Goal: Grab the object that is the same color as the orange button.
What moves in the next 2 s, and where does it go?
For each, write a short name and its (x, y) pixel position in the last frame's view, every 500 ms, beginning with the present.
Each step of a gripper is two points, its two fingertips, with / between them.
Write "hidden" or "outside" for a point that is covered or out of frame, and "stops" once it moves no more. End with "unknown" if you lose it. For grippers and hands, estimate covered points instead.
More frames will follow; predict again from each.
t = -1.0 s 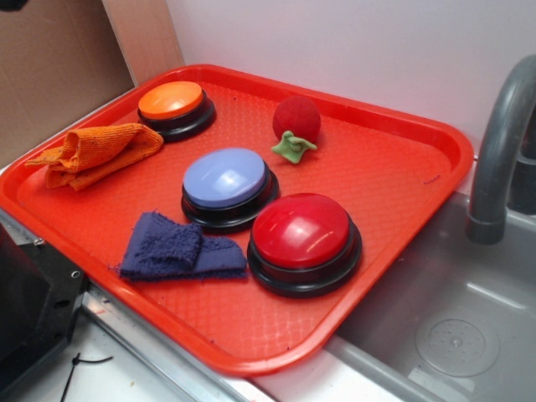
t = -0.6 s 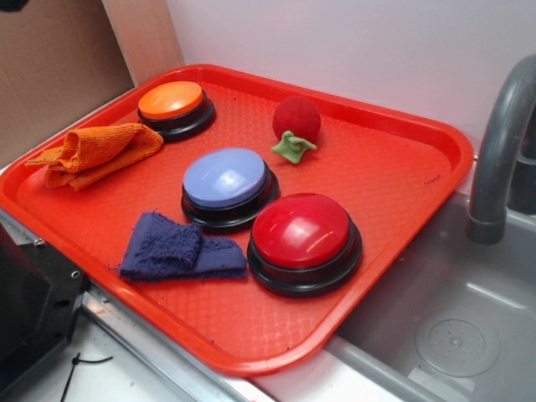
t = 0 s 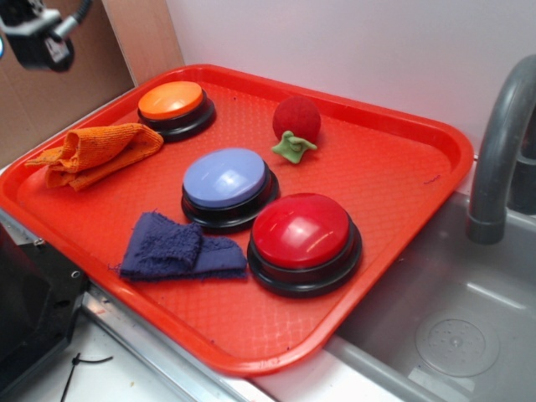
robot's right gripper: outside/(53, 63) (26, 113)/(90, 112) (55, 145)/(113, 144) (77, 157)/(118, 157) (84, 156)/(109, 155)

